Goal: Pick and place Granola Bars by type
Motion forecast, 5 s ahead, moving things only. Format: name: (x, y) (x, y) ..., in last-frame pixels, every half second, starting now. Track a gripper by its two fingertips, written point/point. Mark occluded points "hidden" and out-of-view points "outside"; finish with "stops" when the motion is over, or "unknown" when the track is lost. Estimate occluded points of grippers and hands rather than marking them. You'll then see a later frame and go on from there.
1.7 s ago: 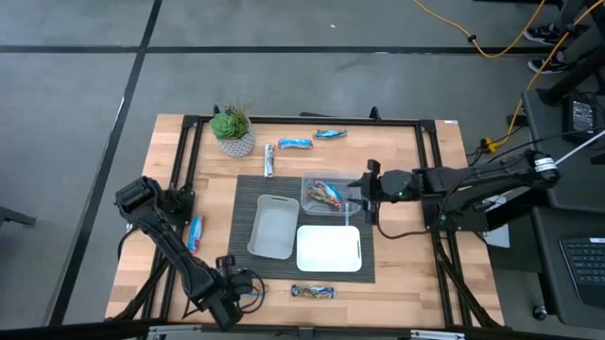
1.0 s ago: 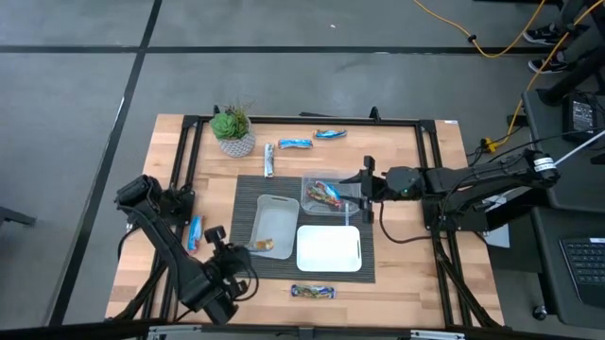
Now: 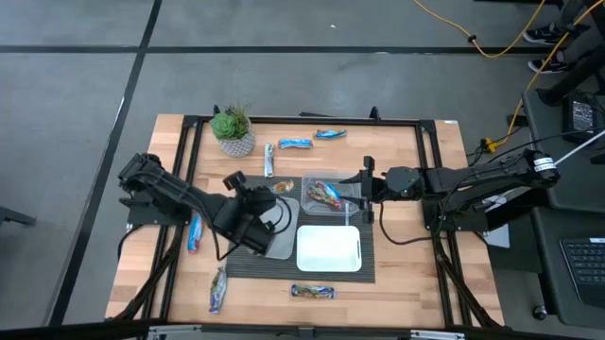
blue and orange granola bar: (278, 190) (276, 200) (276, 213) stops
robot's left gripper: (262, 193)/(263, 193) (267, 202)/(267, 202) (269, 215)/(269, 215) (271, 218)/(272, 220) (269, 221)/(271, 229) (257, 243)/(259, 253) (232, 273)/(234, 282) (215, 283)/(219, 292) (209, 275)/(218, 289) (213, 273)/(222, 288) (214, 272)/(223, 286)

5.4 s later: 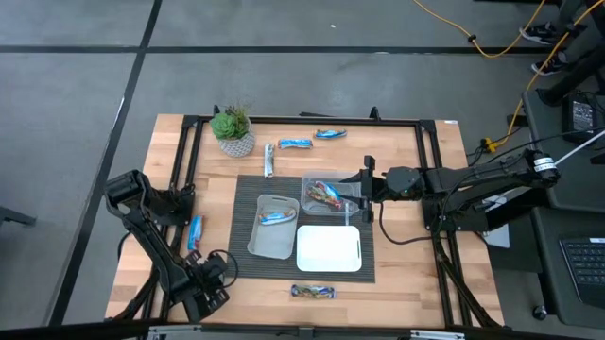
silver and purple granola bar: (218, 289) (222, 286) (232, 276) (251, 253) (271, 238) (308, 231) (325, 240) (335, 248) stops
robot's left gripper: (218, 276)/(220, 280) (222, 280)/(223, 280) (234, 257)/(234, 258) (257, 240)/(258, 240) (274, 224)/(274, 224) (316, 218)/(316, 218) (323, 227)/(323, 228) (326, 242)/(326, 242) (326, 242)/(326, 245) (324, 246)/(322, 258) (306, 282)/(303, 295)

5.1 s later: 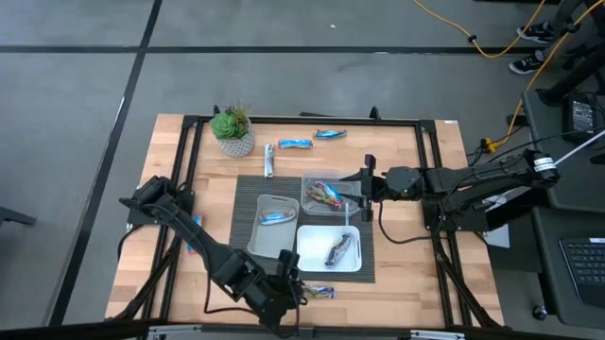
silver and purple granola bar: (338, 250) (338, 250) (338, 250) (338, 250) (339, 250) (337, 251) (322, 263) (318, 274) stops
purple and yellow granola bar: (313, 292) (313, 292) (313, 292) (313, 292) (313, 292) (312, 292) (310, 296) (309, 298) (310, 297) (315, 273) (320, 249)
white plastic tray: (329, 248) (329, 248) (329, 248) (329, 248) (329, 248) (329, 250) (326, 265) stops
robot's left gripper: (305, 284)/(301, 298) (307, 282)/(304, 295) (312, 285)/(307, 302) (309, 287)/(304, 302) (310, 287)/(304, 302) (310, 287)/(304, 301) (304, 295)/(300, 306) (305, 294)/(302, 302) (305, 297)/(304, 299) (303, 285)/(302, 288) (296, 263)/(296, 266)

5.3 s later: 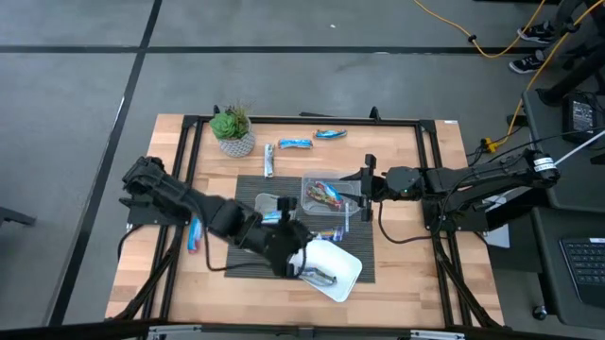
purple and yellow granola bar: (322, 235) (328, 246) (322, 264) stops
robot's left gripper: (311, 237)/(311, 239) (319, 245)/(319, 247) (317, 258)/(316, 260) (318, 253)/(317, 259) (285, 247)/(284, 258) (235, 244)/(238, 255) (200, 234)/(206, 241) (192, 239)/(198, 245) (185, 245)/(196, 255) (185, 240)/(196, 251) (194, 244)/(199, 248)

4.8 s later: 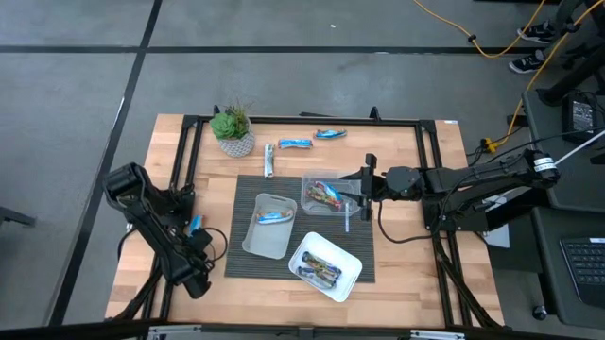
blue and red granola bar: (195, 233) (201, 235) (204, 238) (216, 233) (241, 227) (269, 203) (312, 167) (317, 161) (329, 161) (331, 172) (331, 181)
robot's left gripper: (189, 242)/(198, 250) (197, 245)/(198, 246) (201, 251)/(202, 252) (212, 247)/(213, 248) (235, 242)/(235, 243) (261, 217)/(261, 218) (301, 184)/(302, 185) (305, 174)/(306, 175) (320, 172)/(321, 173) (321, 180)/(321, 181) (321, 190)/(321, 191)

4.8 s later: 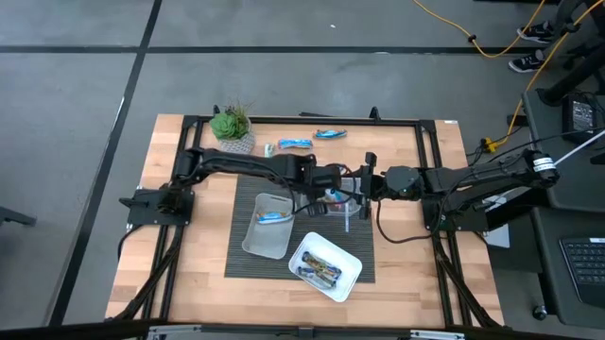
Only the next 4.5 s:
robot's left gripper: (321, 187)/(321, 188) (320, 193)/(320, 194) (317, 189)/(318, 197) (305, 170)/(306, 180) (293, 132)/(295, 143) (292, 116)/(293, 125) (294, 127)/(295, 136) (293, 136)/(293, 148) (291, 137)/(291, 148) (286, 143)/(286, 153)

